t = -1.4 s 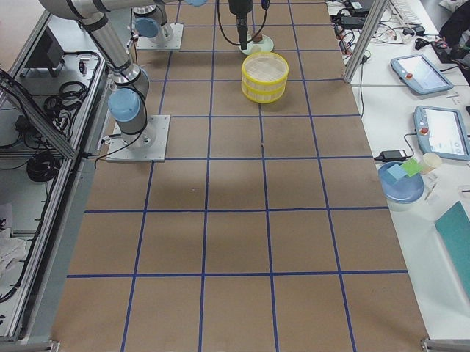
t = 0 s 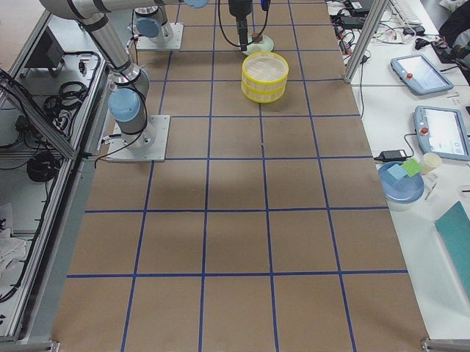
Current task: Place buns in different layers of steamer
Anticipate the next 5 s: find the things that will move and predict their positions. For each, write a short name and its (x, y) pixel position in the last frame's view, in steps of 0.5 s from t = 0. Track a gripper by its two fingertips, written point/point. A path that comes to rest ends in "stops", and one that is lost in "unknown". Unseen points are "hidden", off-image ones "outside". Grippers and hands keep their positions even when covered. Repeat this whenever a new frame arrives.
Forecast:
robot's left gripper: outside outside/(254, 2) (257, 6)/(259, 16) (260, 23)/(261, 32) (257, 32)/(262, 40) (255, 38)/(264, 46) (252, 43)/(262, 51) (253, 46)/(260, 53) (258, 48)/(259, 49) (267, 36)/(268, 36) (272, 28)/(272, 29)
robot's right gripper: (243, 36)/(244, 51) (243, 37)/(244, 52) (243, 37)/(244, 52) (242, 40)/(244, 55) (250, 46)/(251, 61) (265, 53)/(266, 67) (267, 68)/(268, 81) (266, 77)/(268, 88) (266, 85)/(267, 88) (270, 84)/(270, 85) (270, 75)/(270, 76)

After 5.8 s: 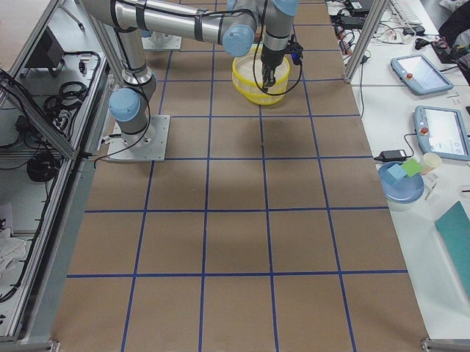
yellow steamer layer with white liner: (261, 73) (260, 73) (260, 73) (263, 69) (269, 66) (270, 69) (269, 71) (266, 72) stops
robot's left gripper: (273, 52)/(273, 52) (265, 71)/(266, 73) (262, 66)/(266, 71) (264, 54)/(268, 61) (265, 27)/(266, 37) (262, 12)/(264, 23) (253, 13)/(254, 23) (248, 20)/(248, 29) (247, 25)/(250, 34) (248, 28)/(253, 37) (256, 31)/(260, 40)
robot's right gripper: (264, 90)/(264, 91) (262, 90)/(262, 92) (262, 90)/(262, 92) (264, 89)/(265, 90) (274, 81)/(274, 83) (275, 81)/(275, 82) (271, 84)/(271, 85) (270, 85)/(270, 87) (270, 88)/(270, 89) stops

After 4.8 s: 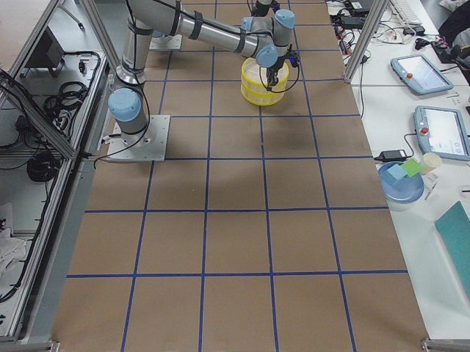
brown bun: hidden hidden hidden hidden hidden (259, 34) (264, 27) (269, 22) (269, 37) (266, 53) (261, 70)
robot's left gripper: (252, 29)/(257, 38) (256, 33)/(260, 42) (257, 34)/(258, 44) (258, 32)/(257, 42) (256, 34)/(254, 43) (255, 38)/(255, 40) (262, 24)/(262, 25) (265, 25)/(265, 25) (266, 40)/(267, 40) (266, 51)/(266, 51) (264, 50)/(269, 51)
robot's right gripper: (269, 90)/(269, 91) (267, 88)/(268, 89) (266, 83)/(267, 90) (268, 70)/(270, 82) (253, 47)/(254, 60) (239, 39)/(240, 53) stops

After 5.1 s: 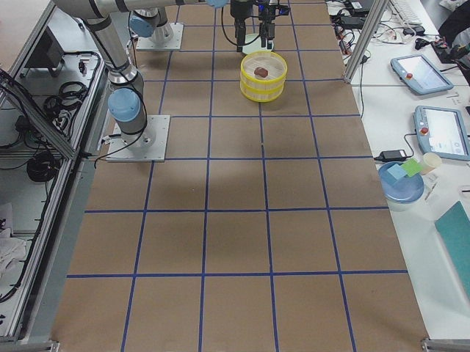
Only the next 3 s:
robot's left gripper: (264, 49)/(269, 50) (267, 34)/(270, 40) (265, 5)/(267, 14) outside outside stops
robot's right gripper: (238, 39)/(240, 52) (238, 39)/(240, 52) (243, 36)/(245, 49) (257, 33)/(258, 46) (257, 34)/(257, 49) stops

